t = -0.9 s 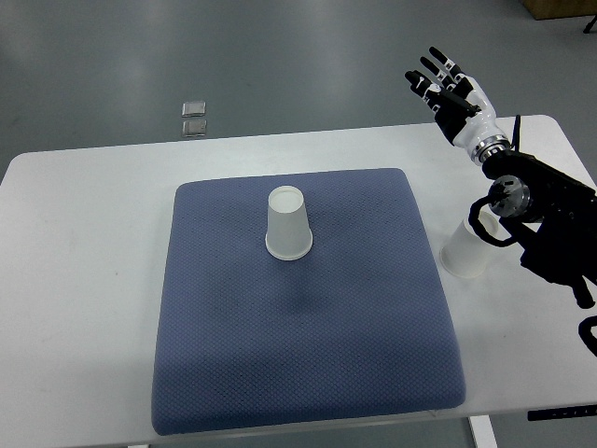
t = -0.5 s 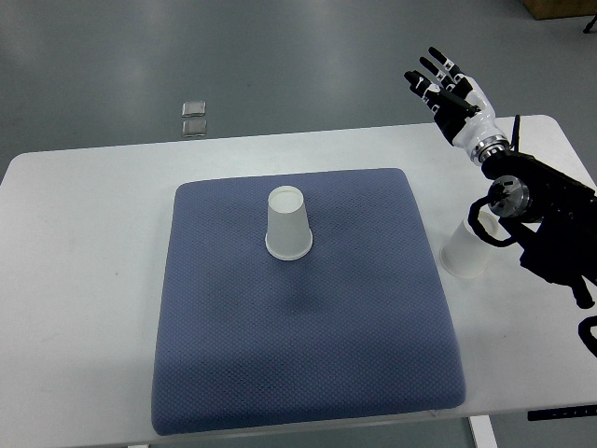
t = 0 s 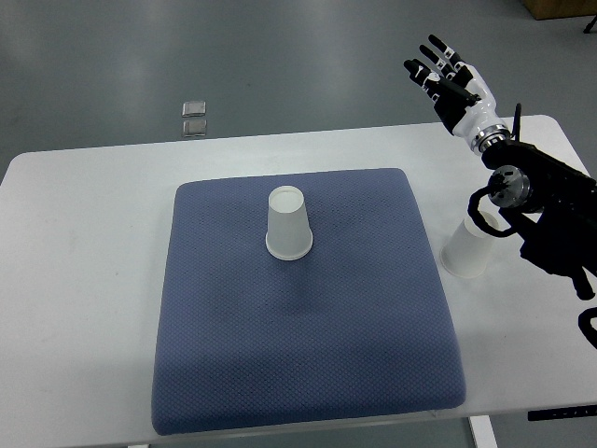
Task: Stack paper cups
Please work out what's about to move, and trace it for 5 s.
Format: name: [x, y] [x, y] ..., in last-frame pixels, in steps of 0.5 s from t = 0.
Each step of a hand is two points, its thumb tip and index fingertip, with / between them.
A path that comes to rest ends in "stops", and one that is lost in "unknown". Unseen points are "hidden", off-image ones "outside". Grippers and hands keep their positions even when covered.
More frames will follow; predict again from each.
white paper cup: [469, 245] [469, 245] [469, 245] [469, 245] [469, 245] [469, 245] [469, 245] [469, 245] [467, 243] [459, 210] [402, 163]
black and white robot hand: [406, 63]/[430, 37] [403, 58]/[429, 30] [417, 44]/[442, 0] [440, 138]/[410, 72] [483, 216]/[425, 171] [489, 236]/[431, 196] [494, 255]/[436, 219] [489, 258]/[440, 228] [481, 252]/[445, 231] [472, 218]/[439, 200] [417, 171]/[381, 155]

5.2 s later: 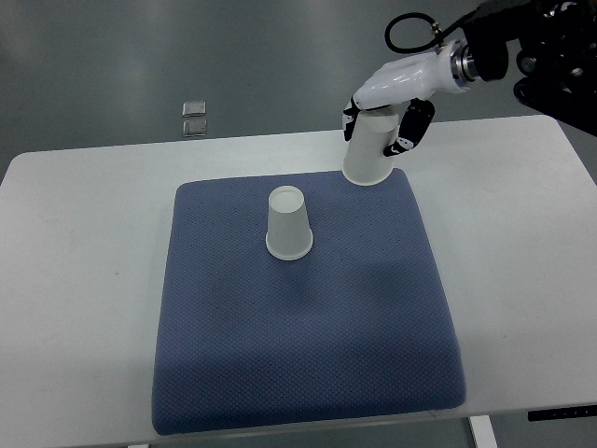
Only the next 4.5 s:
white paper cup: [370, 147] [294, 170] [299, 175] [291, 177] [288, 190] [288, 219] stops
black and white robot hand: [385, 153]/[347, 139] [309, 174]/[267, 166] [312, 180]/[273, 171] [304, 182]/[266, 173] [302, 190]/[257, 178] [305, 198]/[239, 170] [297, 186]/[242, 142] [305, 145]/[288, 87] [348, 92]/[364, 50] [387, 93]/[409, 75]

